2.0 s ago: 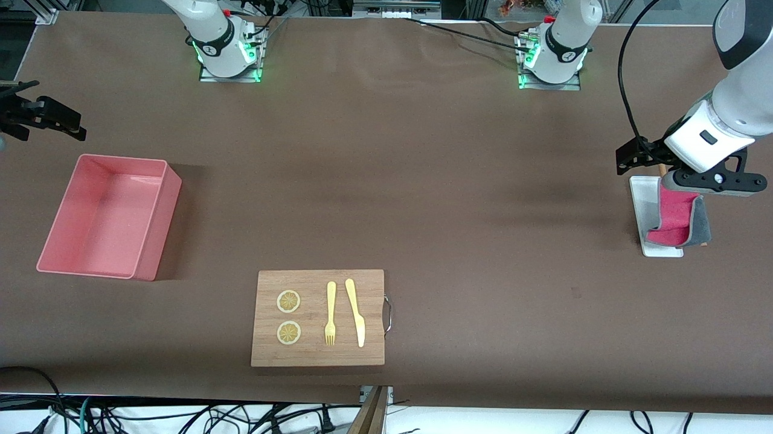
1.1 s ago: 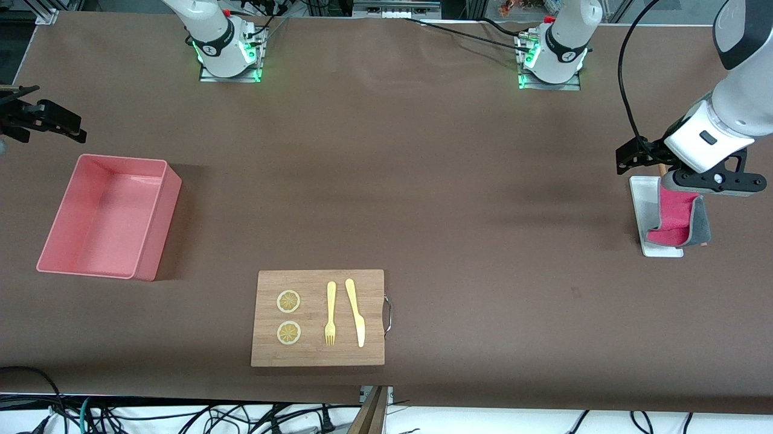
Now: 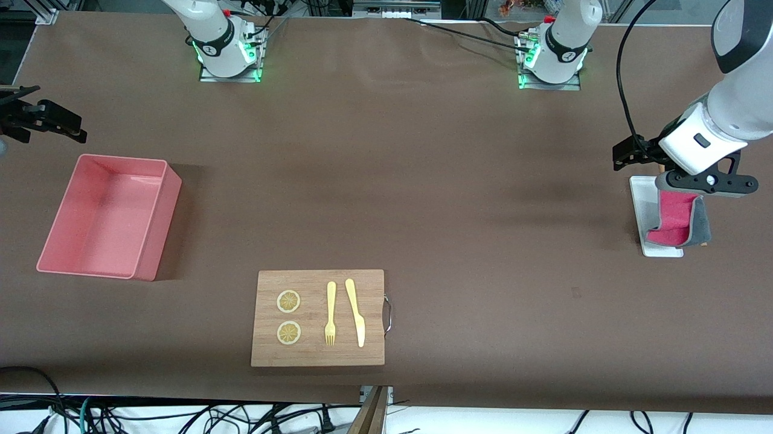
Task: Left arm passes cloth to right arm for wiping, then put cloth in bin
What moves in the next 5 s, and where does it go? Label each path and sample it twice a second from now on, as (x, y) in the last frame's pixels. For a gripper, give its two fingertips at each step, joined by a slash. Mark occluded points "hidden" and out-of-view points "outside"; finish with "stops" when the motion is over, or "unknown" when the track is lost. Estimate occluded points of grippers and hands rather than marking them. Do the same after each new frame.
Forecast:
pink and grey cloth: (680, 215) (680, 215) (680, 215) (680, 215) (680, 215) (680, 215) (676, 212) (656, 207) (591, 214) (523, 194) (439, 184)
robot's left gripper: (617, 166)/(664, 170) (641, 168)/(685, 184) (698, 182)/(735, 208) (706, 181)/(729, 205) (696, 187)/(708, 203) (698, 195)/(702, 199) (705, 204)/(705, 204) (693, 192)/(693, 193) (644, 178)/(645, 178) (550, 156)/(550, 156) (430, 149)/(431, 149)
robot's right gripper: (30, 138)/(83, 139) (31, 138)/(83, 139) (33, 139)/(85, 139) (33, 139)/(85, 139) (32, 139)/(85, 139) (33, 141)/(85, 141) (33, 141)/(85, 141) (37, 148)/(89, 148) (58, 164)/(106, 164) (115, 185)/(150, 193) (183, 199)/(212, 217)

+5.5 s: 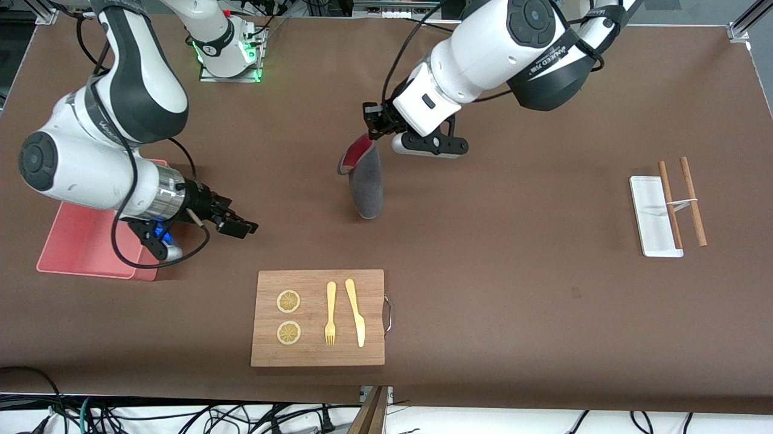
pink and grey cloth: (362, 175) (365, 167) (365, 169) (362, 172) (359, 173) (366, 171) (365, 171) (360, 171) (346, 171) (349, 178) (358, 194)
robot's left gripper: (372, 134)/(373, 134) (354, 123)/(355, 123) (353, 126)/(354, 126) (353, 126)/(354, 126) (353, 127)/(354, 127) (354, 127)/(354, 127) (354, 127)/(354, 127) (354, 127)/(354, 127) (352, 128)/(358, 128) (359, 134)/(393, 131) (449, 153)/(491, 146)
robot's right gripper: (228, 205)/(253, 228) (268, 196)/(291, 221) (299, 175)/(325, 199) (298, 155)/(326, 179) (307, 148)/(337, 170) (310, 143)/(336, 162) (317, 141)/(342, 158) (333, 147)/(335, 148) (333, 149)/(334, 149) (332, 151)/(332, 151) (337, 173)/(337, 173)

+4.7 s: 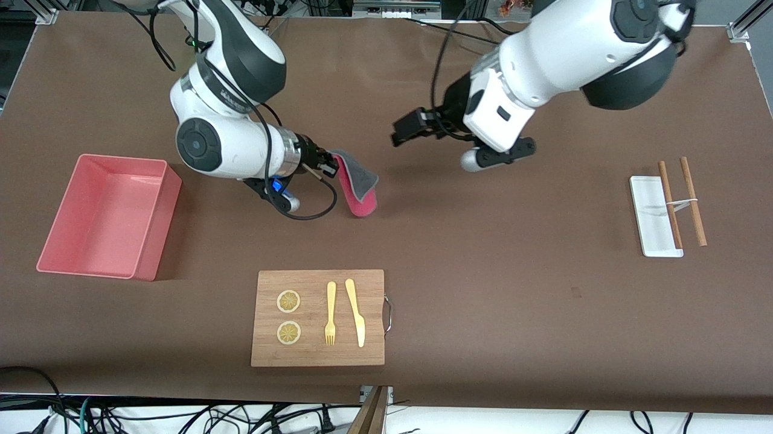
pink and grey cloth: (358, 184) (358, 198) (357, 201) (333, 207) (289, 213) (239, 217) (225, 219) (250, 220) (295, 220) (330, 215) (341, 211)
robot's left gripper: (395, 140)/(434, 133) (497, 162)/(541, 159) (589, 160)/(637, 168) (631, 165)/(681, 170) (629, 159)/(678, 162) (615, 159)/(663, 164) stops
robot's right gripper: (332, 158)/(333, 158) (349, 178)/(350, 178) (345, 183)/(346, 183) (300, 204)/(300, 204) (248, 210)/(249, 210) (185, 213)/(186, 213) (191, 217)/(192, 217) (244, 216)/(245, 216) (302, 211)/(302, 211) (339, 205)/(340, 206) (344, 203)/(345, 203)

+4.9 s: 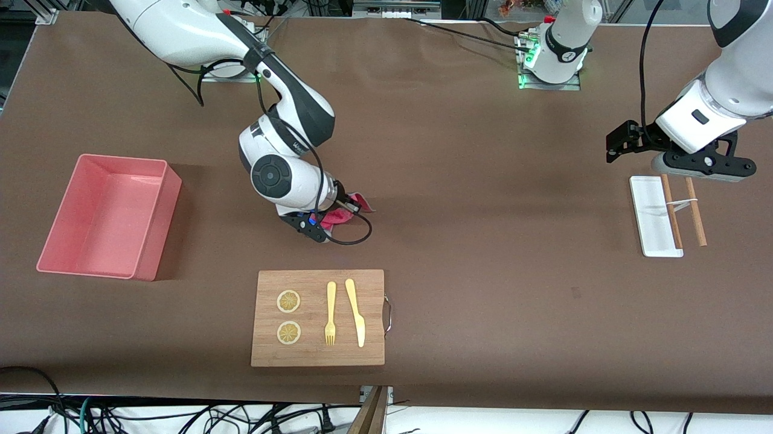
pink and grey cloth: (344, 211) (316, 213) (271, 224) (228, 226) (177, 216) (134, 197) (132, 200) (130, 204) stops
robot's right gripper: (347, 202)/(348, 202) (286, 214)/(287, 215) (233, 222)/(234, 222) (187, 223)/(188, 223) (145, 208)/(146, 208) (58, 173)/(59, 173) (34, 172)/(34, 172) (85, 197)/(85, 197) (102, 216)/(110, 215) (57, 213)/(91, 210) (32, 191)/(74, 186)

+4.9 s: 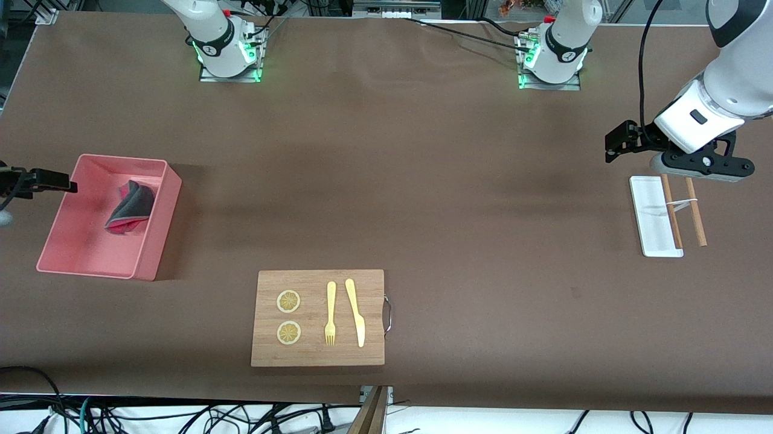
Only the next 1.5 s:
robot's right gripper: (32, 193)/(74, 188) (38, 170)/(85, 163) (9, 149)/(62, 142) (46, 132)/(98, 130)

